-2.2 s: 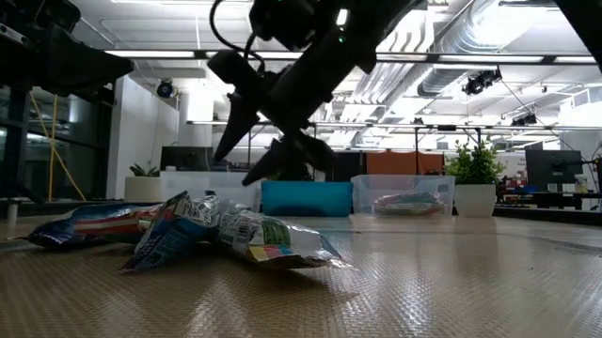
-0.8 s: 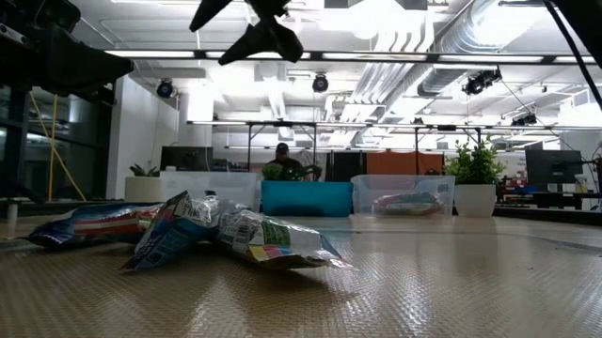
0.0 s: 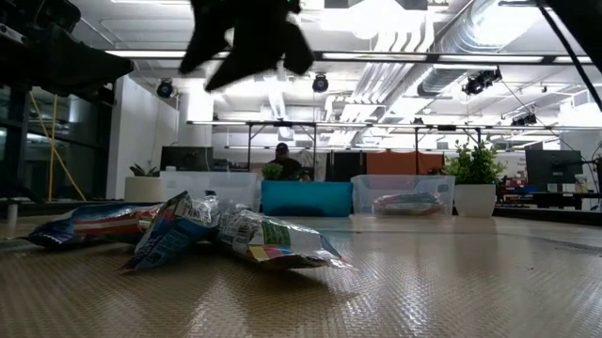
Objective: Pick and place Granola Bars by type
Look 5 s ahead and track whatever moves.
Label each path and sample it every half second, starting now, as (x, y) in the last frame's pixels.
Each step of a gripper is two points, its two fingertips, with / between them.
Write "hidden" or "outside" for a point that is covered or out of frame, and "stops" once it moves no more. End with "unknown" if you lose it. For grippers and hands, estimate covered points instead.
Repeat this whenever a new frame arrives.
orange and silver granola bar: (213, 214) (213, 214) (213, 214) (213, 214) (213, 214) (213, 214) (213, 214) (211, 211) (202, 189) (193, 151) hidden
robot's right gripper: (206, 86)/(184, 68) (256, 180)/(225, 165) (254, 183)/(212, 168) (247, 205)/(209, 191) (251, 209)/(212, 196) (245, 225)/(209, 213) (238, 224)/(223, 218) (230, 223)/(219, 218) (217, 201)/(209, 196) (206, 148)/(202, 147) outside

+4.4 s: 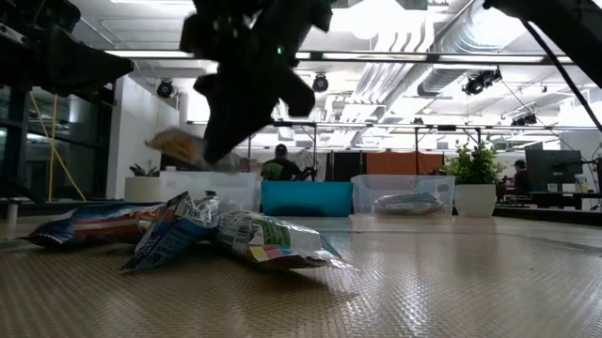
orange and silver granola bar: (193, 151) hidden hidden hidden (262, 49) (298, 108) (308, 126) (311, 153) (313, 177) (311, 177) hidden
robot's right gripper: (209, 161)/(205, 160) (158, 17)/(158, 24) outside outside (251, 41)/(256, 42) (299, 116)/(303, 115) (308, 127)/(310, 126) (306, 162)/(307, 161) (318, 182)/(318, 182) (315, 181)/(315, 181) (316, 176)/(316, 176)

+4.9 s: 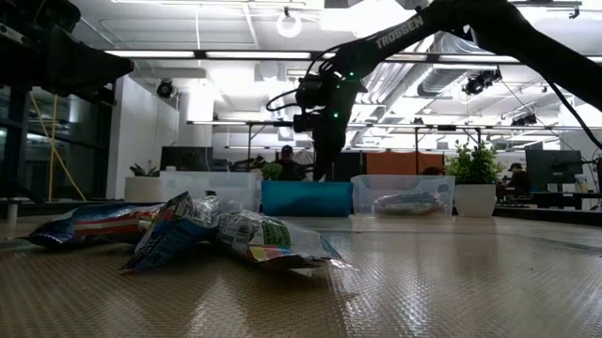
robot's right gripper: (316, 179)/(316, 179) (295, 134)/(297, 141) (260, 60)/(266, 86) outside/(261, 16) outside outside (242, 86)/(303, 129) (229, 181)/(298, 213) (229, 194)/(298, 220) (225, 233)/(295, 252) (224, 235)/(281, 251)

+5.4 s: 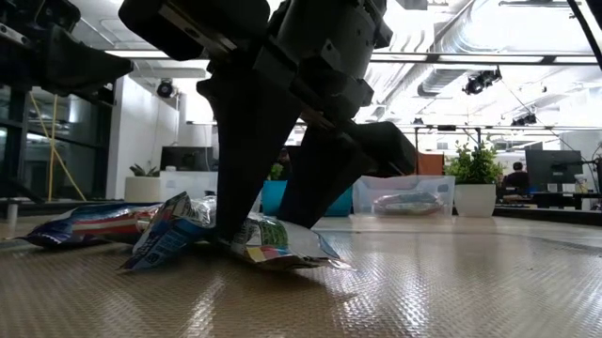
silver and green granola bar: (277, 241) (280, 243) (277, 204) (231, 80) hidden hidden hidden hidden hidden (312, 66) (317, 129)
robot's right gripper: (228, 237)/(274, 251) (243, 243)/(267, 251) (251, 237)/(270, 244) (226, 81)/(243, 98) outside outside outside outside outside (309, 67)/(312, 68) (312, 127)/(313, 127)

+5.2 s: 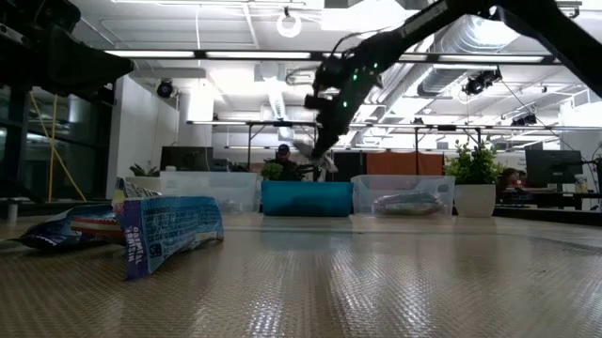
silver and green granola bar: (315, 156) (309, 173) (303, 170) hidden hidden hidden hidden hidden hidden hidden hidden
robot's right gripper: (311, 155)/(312, 154) (317, 179)/(315, 178) (305, 174)/(303, 172) (307, 175)/(305, 172) (308, 167)/(306, 162) (279, 101)/(283, 107) outside/(243, 28) outside outside outside outside/(234, 44)

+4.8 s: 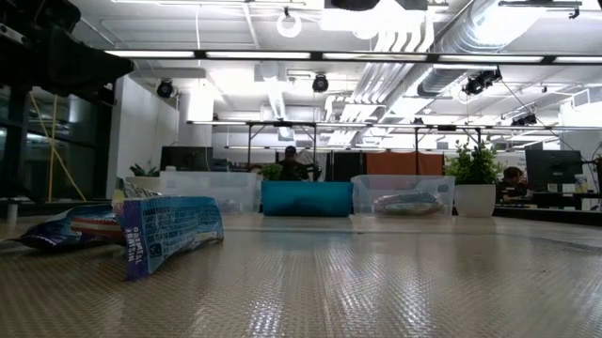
blue oatmeal raisin granola bar: (168, 232) (168, 232) (168, 232) (168, 232) (168, 232) (169, 232) (170, 232) (171, 233) (194, 240) (221, 245) (223, 245)
red and white striped granola bar: (124, 226) (124, 226) (124, 226) (124, 226) (124, 226) (124, 227) (125, 228) (131, 226) (132, 206) (119, 141) hidden
robot's right gripper: outside (133, 67)/(186, 116) (168, 125)/(217, 159) (181, 168)/(229, 193) (177, 188)/(228, 212) (158, 193)/(211, 219) (146, 213)/(198, 239) (161, 225)/(186, 236) (159, 217)/(177, 226) (139, 157)/(156, 171) outside

